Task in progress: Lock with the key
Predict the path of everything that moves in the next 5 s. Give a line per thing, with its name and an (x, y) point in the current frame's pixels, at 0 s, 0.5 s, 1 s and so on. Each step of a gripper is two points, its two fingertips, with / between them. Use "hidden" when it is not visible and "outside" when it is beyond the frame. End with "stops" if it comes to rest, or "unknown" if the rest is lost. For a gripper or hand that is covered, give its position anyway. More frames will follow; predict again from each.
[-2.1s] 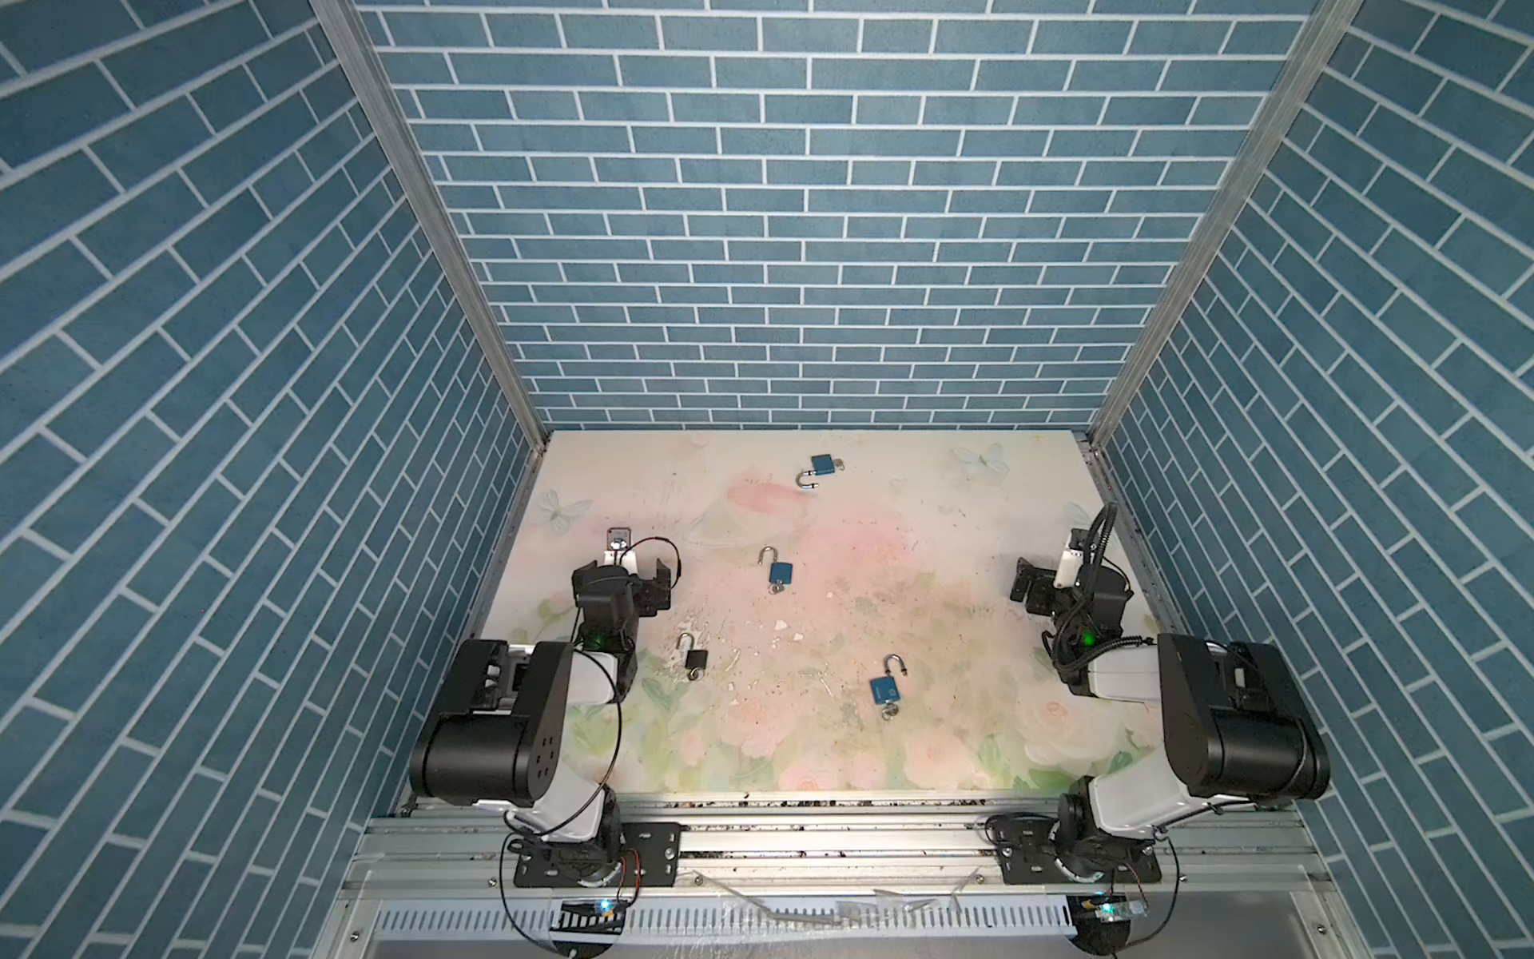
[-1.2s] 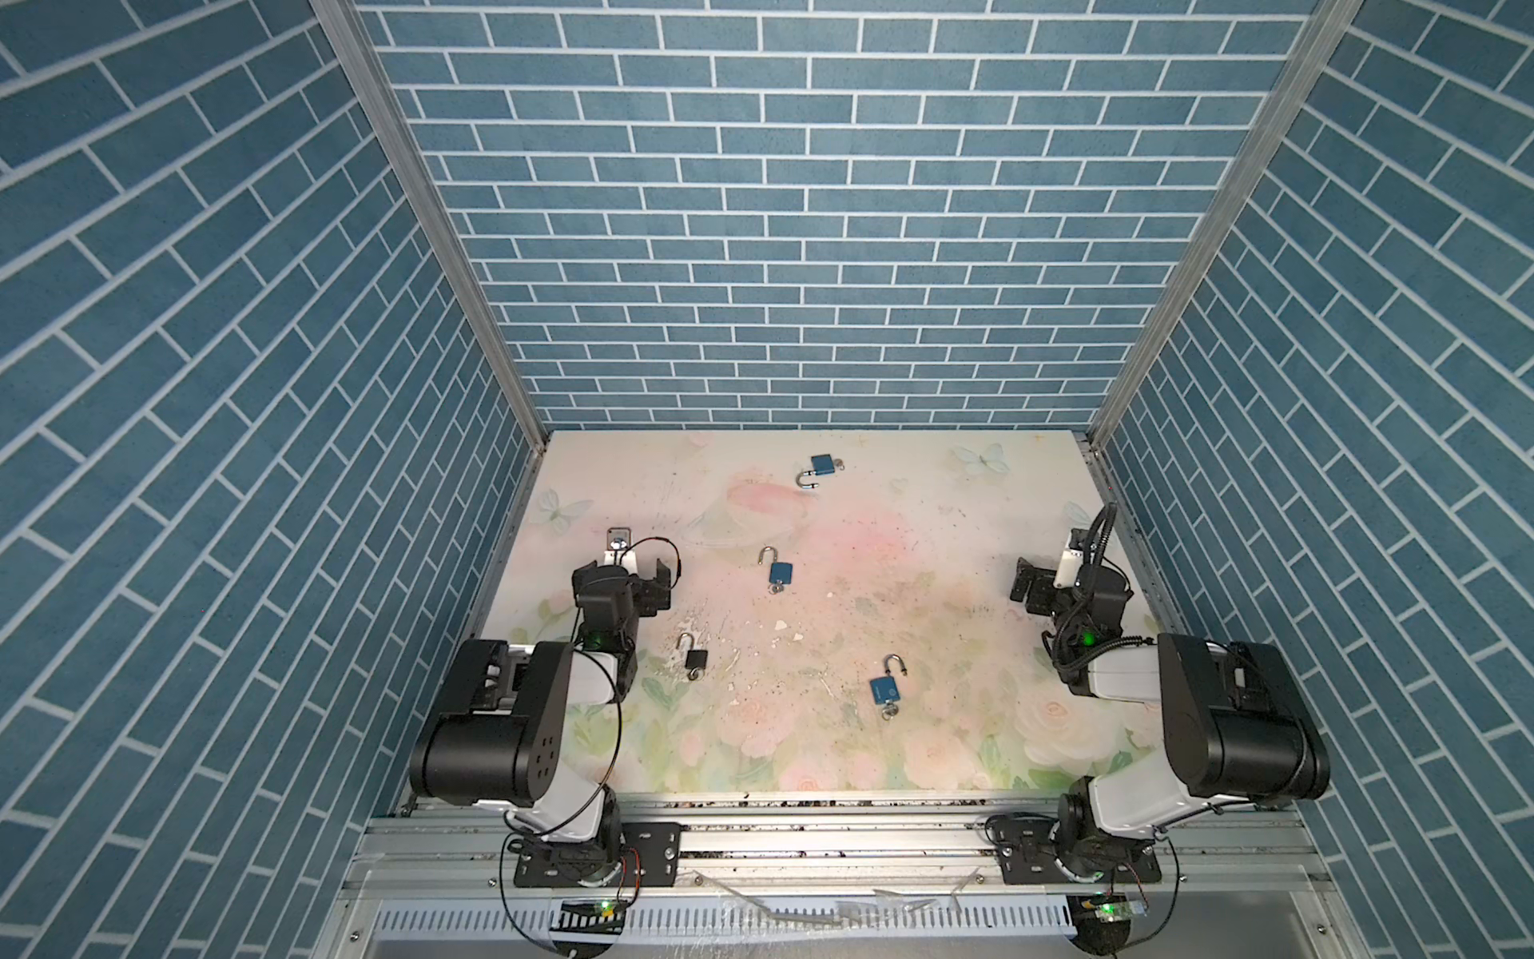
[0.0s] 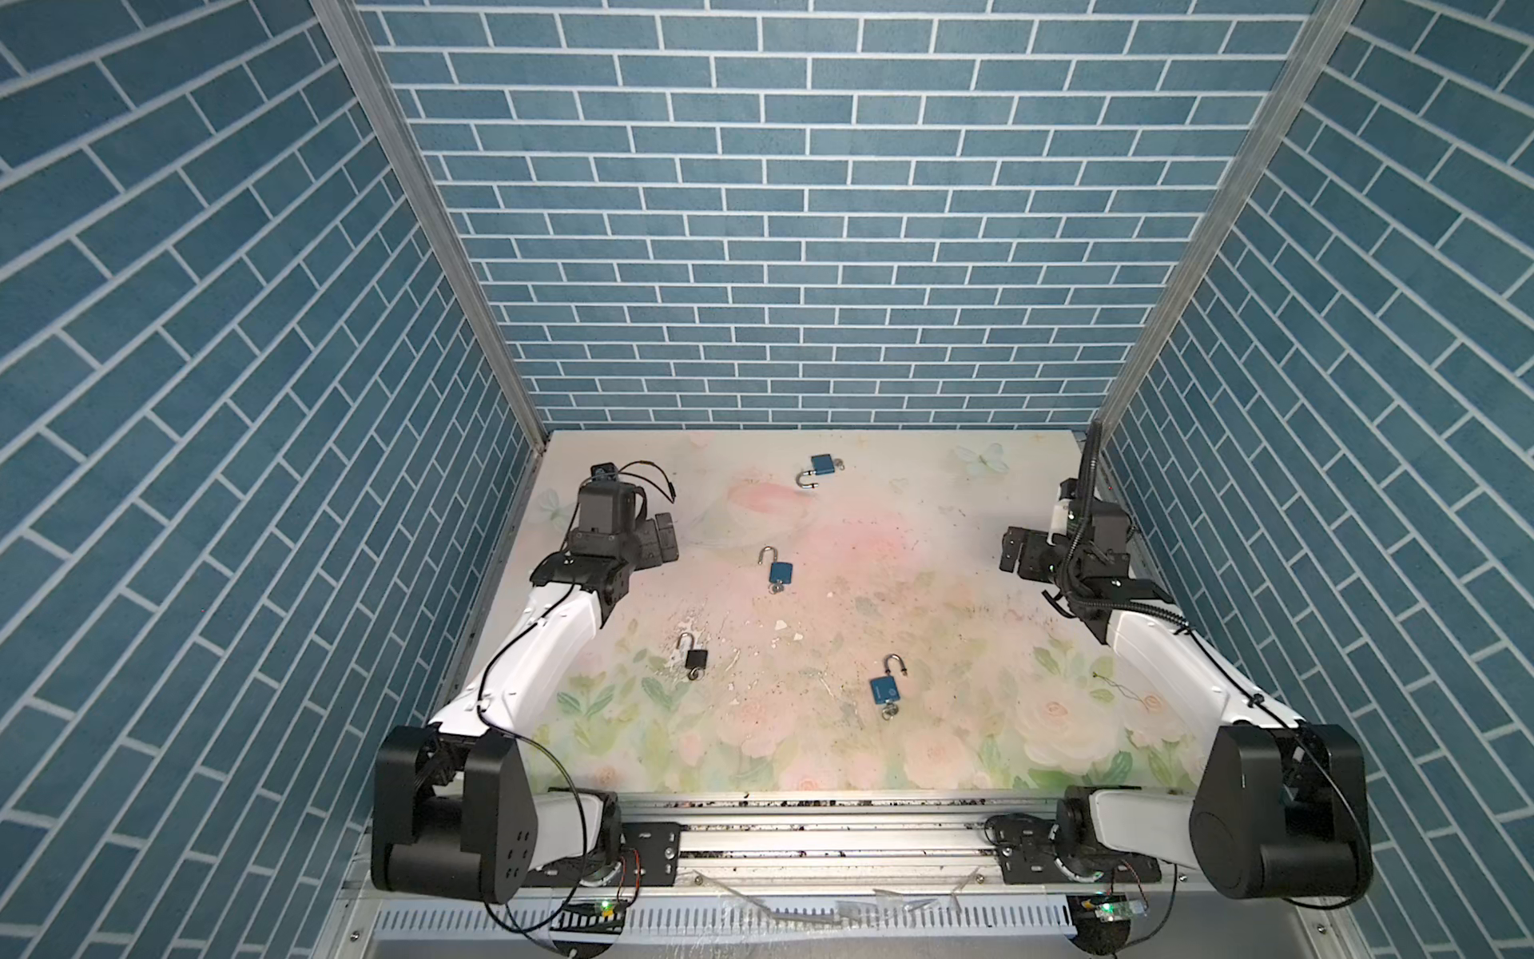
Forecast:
blue padlock with key: (777, 571) (777, 571) (777, 571) (777, 571) (777, 571) (777, 571) (778, 571) (784, 573) (793, 564) (814, 520) (814, 491)
robot's left gripper: (603, 542)/(664, 530) (642, 598)/(704, 589) (695, 596)/(755, 594) (743, 576)/(799, 577) (758, 572)/(810, 574) (768, 572)/(813, 575) (773, 568)/(809, 570) (779, 568)/(800, 570) (785, 565)/(806, 566) (810, 506)/(831, 504) (796, 478)/(816, 470)
robot's right gripper: (1003, 539)/(1062, 548) (957, 567)/(1015, 572) (942, 577)/(1000, 584) (958, 588)/(1018, 596) (967, 588)/(1029, 598) (973, 597)/(1035, 609) (976, 597)/(1039, 610) (981, 599)/(1044, 613) (974, 604)/(1035, 618) (945, 582)/(1003, 581) (887, 558)/(933, 549)

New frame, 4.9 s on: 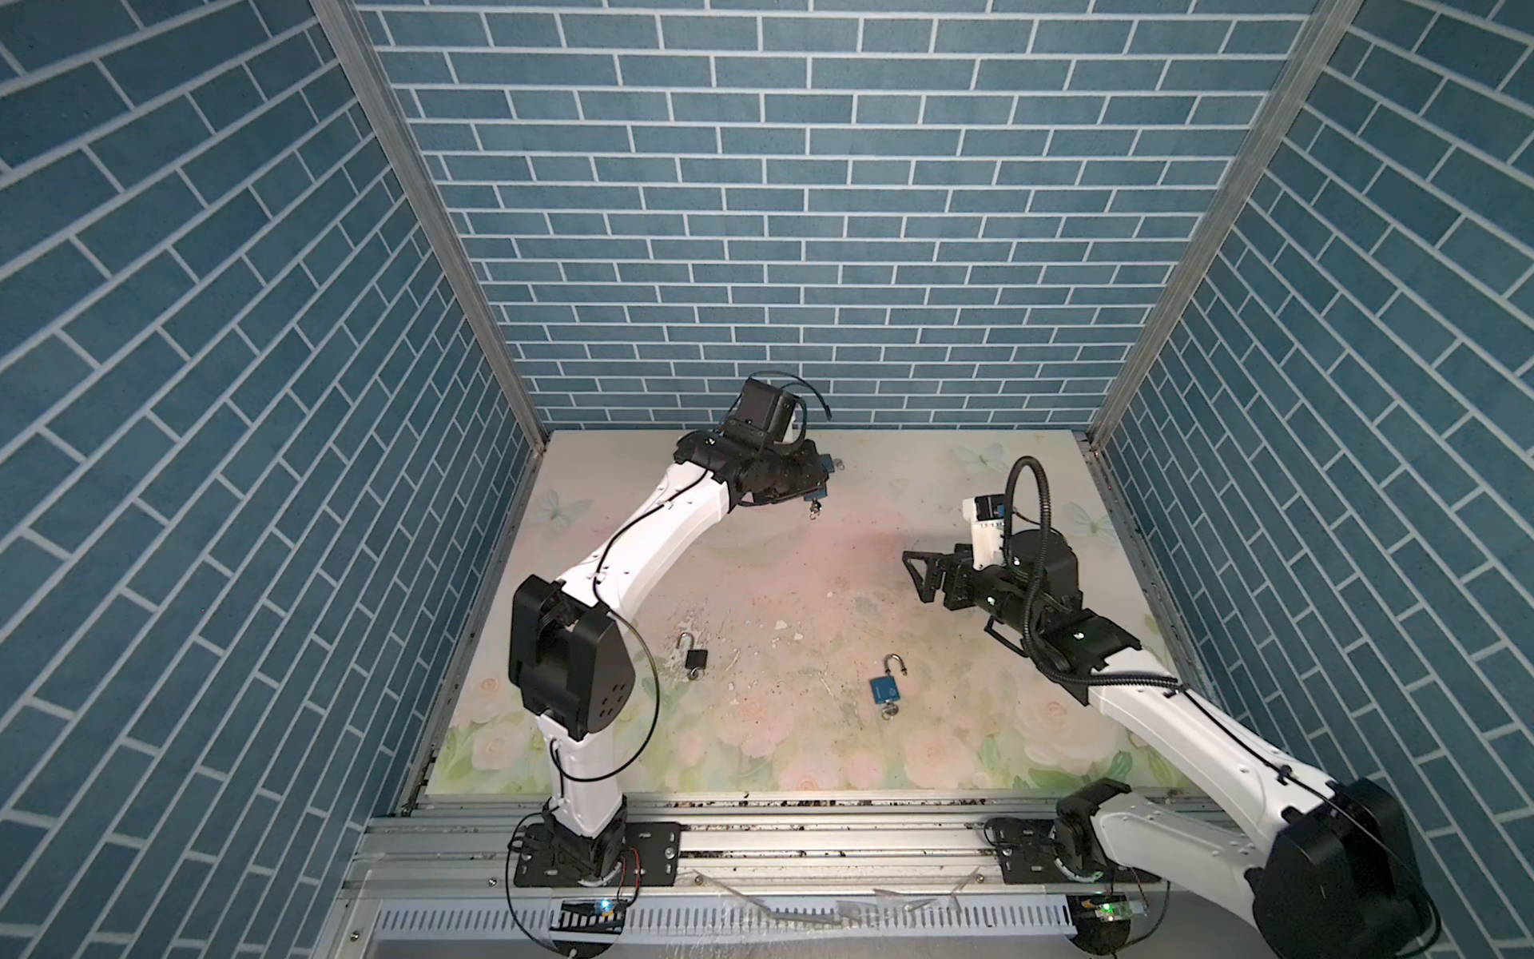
blue padlock with key: (817, 489) (802, 498) (791, 506) stops
robot's left gripper: (803, 480)/(824, 473) (784, 496)/(802, 484) (775, 498)/(792, 484) stops
robot's right gripper: (902, 557)/(949, 549) (838, 544)/(883, 529) (810, 520)/(850, 510) (801, 517)/(837, 506) (790, 517)/(824, 507) (784, 509)/(812, 500) (783, 509)/(805, 502) (782, 508)/(799, 502) (782, 508)/(796, 504) stops

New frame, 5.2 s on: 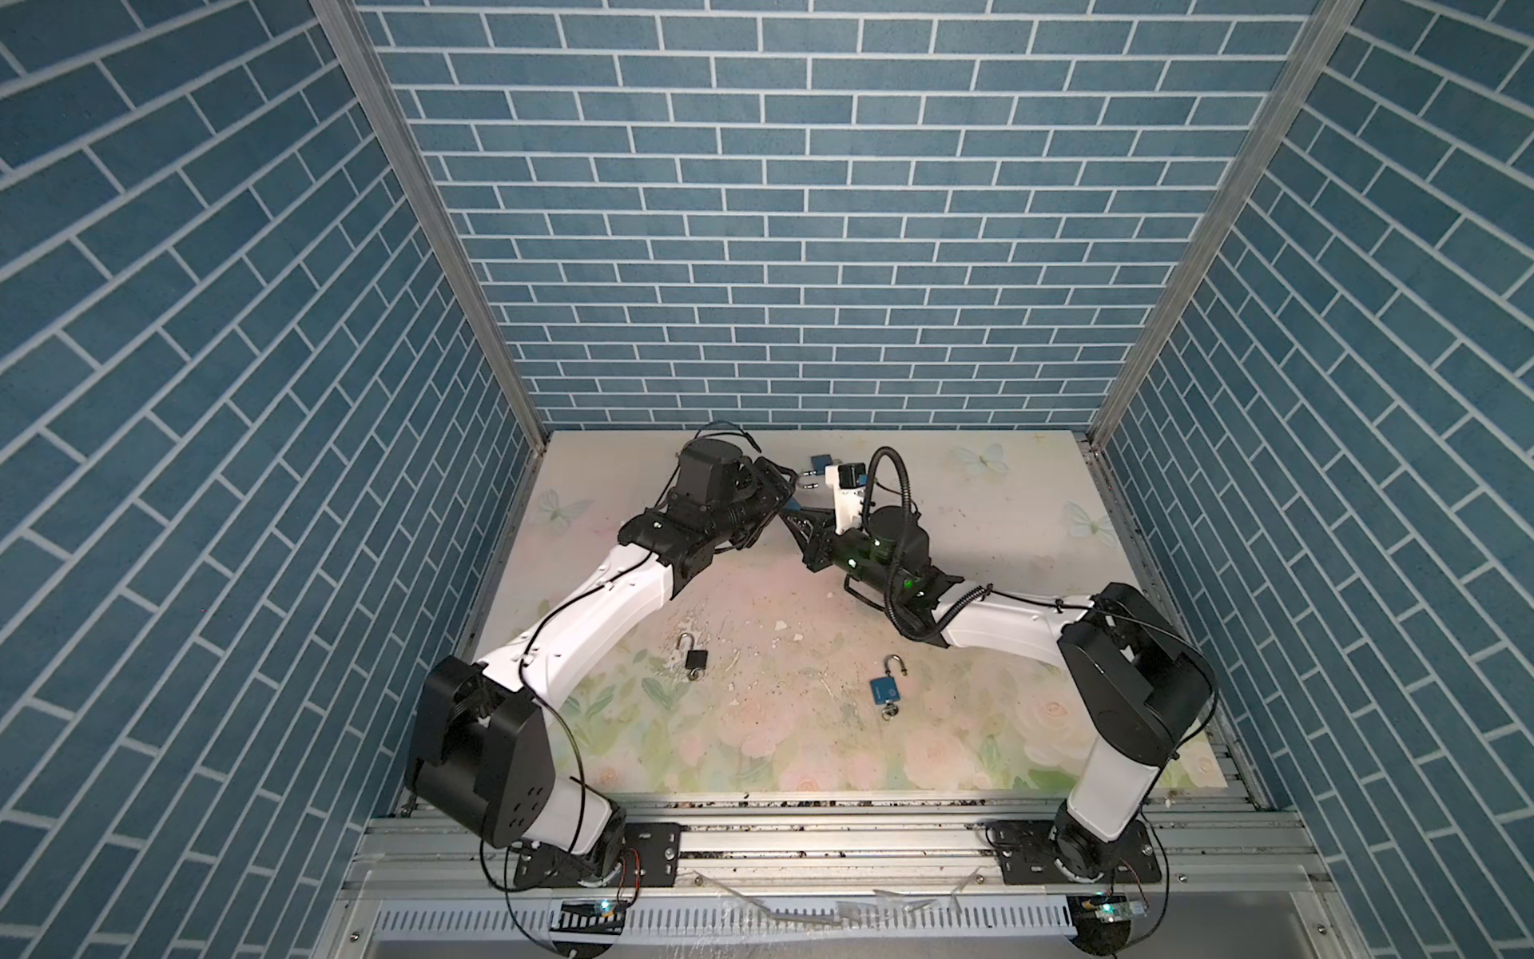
blue padlock with key: (789, 508) (796, 510) (802, 520) (804, 535) stops
robot's left gripper: (768, 506)/(793, 473) (743, 521)/(770, 494) (738, 531)/(759, 512) (757, 570)/(773, 550) (765, 561)/(779, 546) (770, 555)/(783, 542) (771, 546)/(784, 533) (768, 551)/(782, 538) (770, 545)/(783, 531) (771, 532)/(784, 519) (760, 527)/(775, 517)
robot's right gripper: (784, 512)/(789, 510) (798, 512)/(803, 510) (801, 528)/(805, 526) (810, 537)/(815, 536) (810, 538)/(815, 536) (811, 537)/(815, 535) (813, 540)/(816, 539) stops

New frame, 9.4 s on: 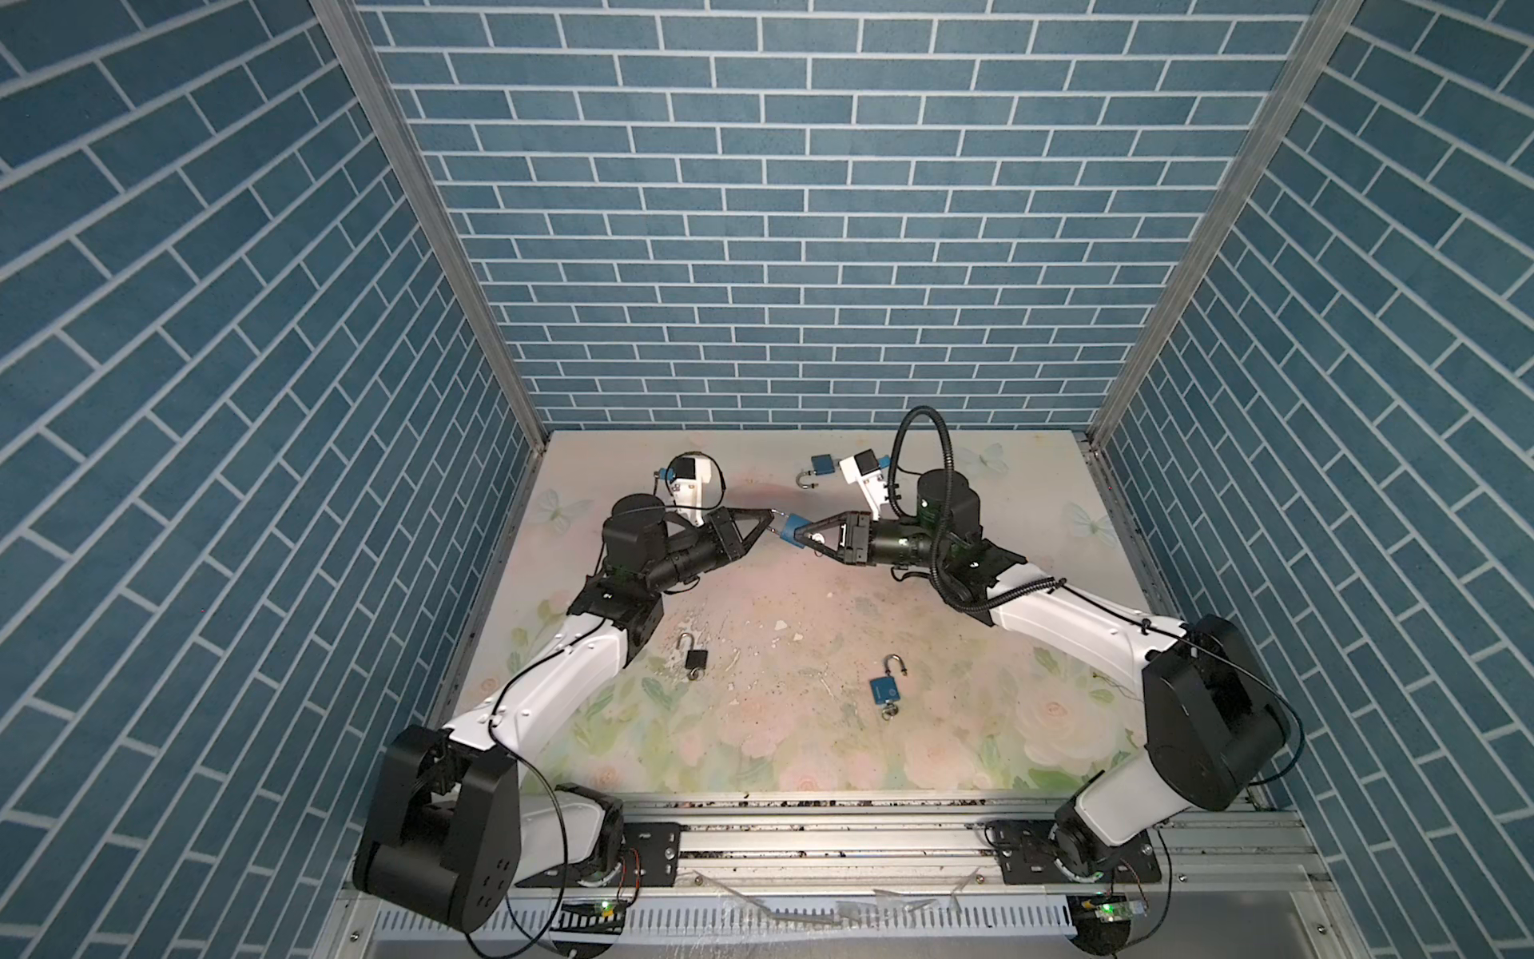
blue padlock with key: (791, 527) (788, 529) (786, 528) (784, 520) (787, 517) (801, 518) (825, 524) (846, 535) (857, 544) (865, 542) (872, 542)
robot's left gripper: (768, 516)/(772, 514) (768, 517)/(771, 515) (764, 517)/(766, 517) (761, 508)/(763, 508) (764, 509)/(765, 508) (767, 508)/(769, 508) (806, 520)/(807, 520) (829, 530)/(830, 530) (836, 538)/(838, 538) (843, 535)/(844, 535) (851, 536)/(853, 536)
robot's right gripper: (795, 535)/(797, 536) (795, 538)/(797, 539) (793, 539)/(795, 539) (790, 526)/(792, 528) (792, 526)/(794, 527) (798, 522)/(800, 523) (836, 532)/(837, 534) (858, 544)/(859, 544) (867, 550)/(869, 551) stops

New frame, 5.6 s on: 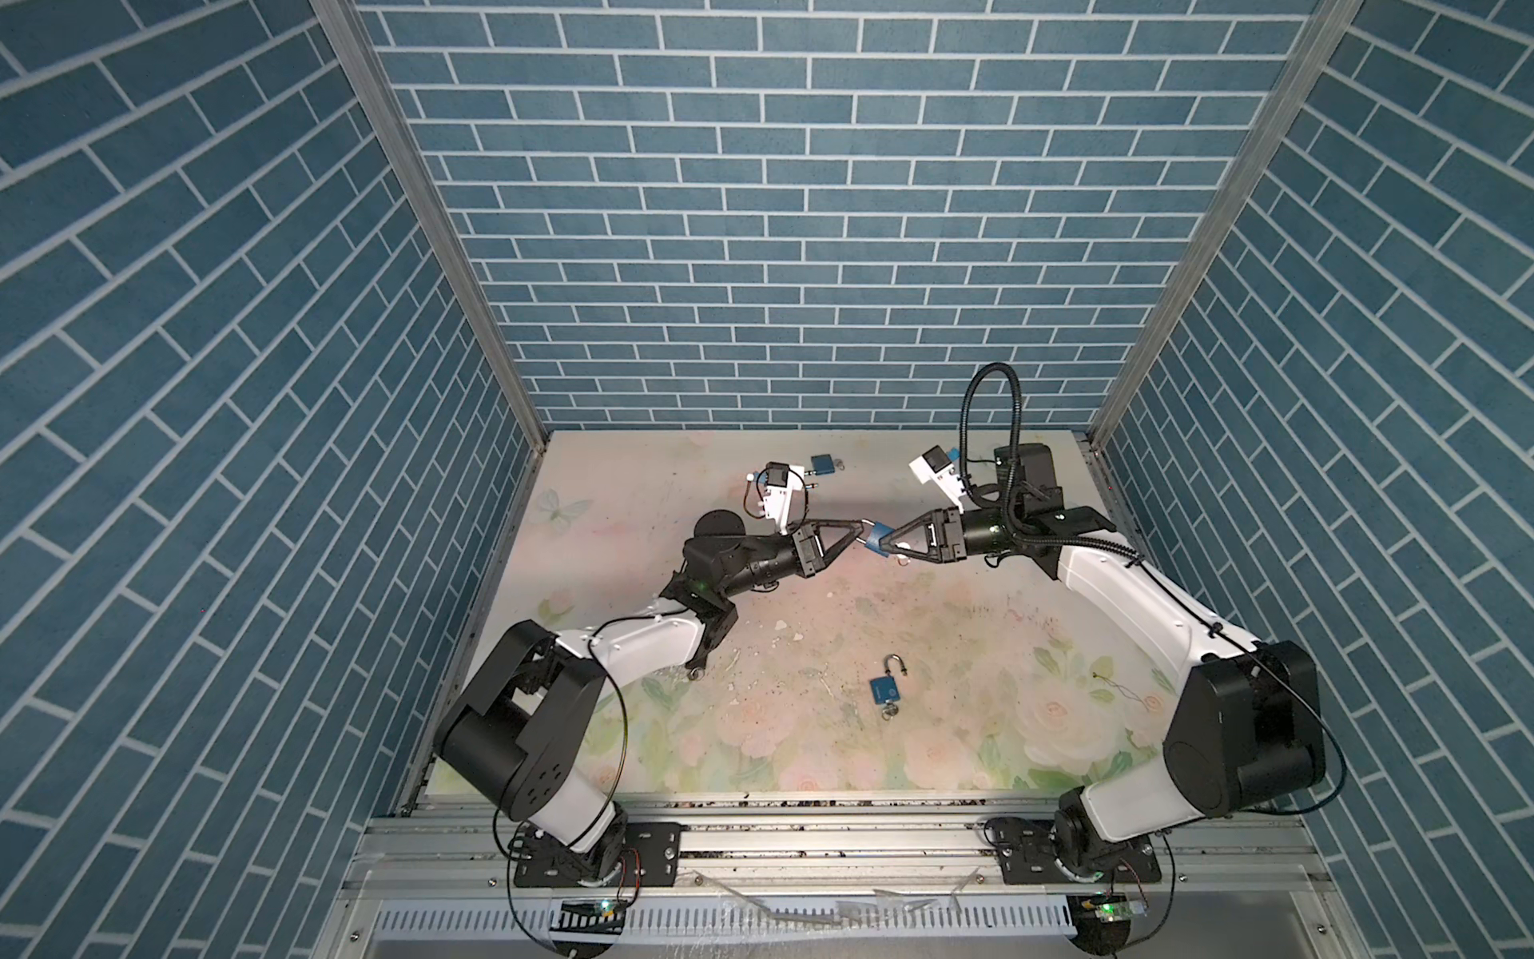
blue padlock with key: (877, 537) (877, 537) (876, 534) (872, 532) (865, 534) (860, 537) (853, 536) stops
robot's left gripper: (864, 530)/(866, 530) (868, 527)/(870, 527) (870, 524)/(871, 524) (862, 522)/(864, 522) (849, 521)/(851, 521) (845, 521)/(847, 521) (832, 517)/(833, 516) stops

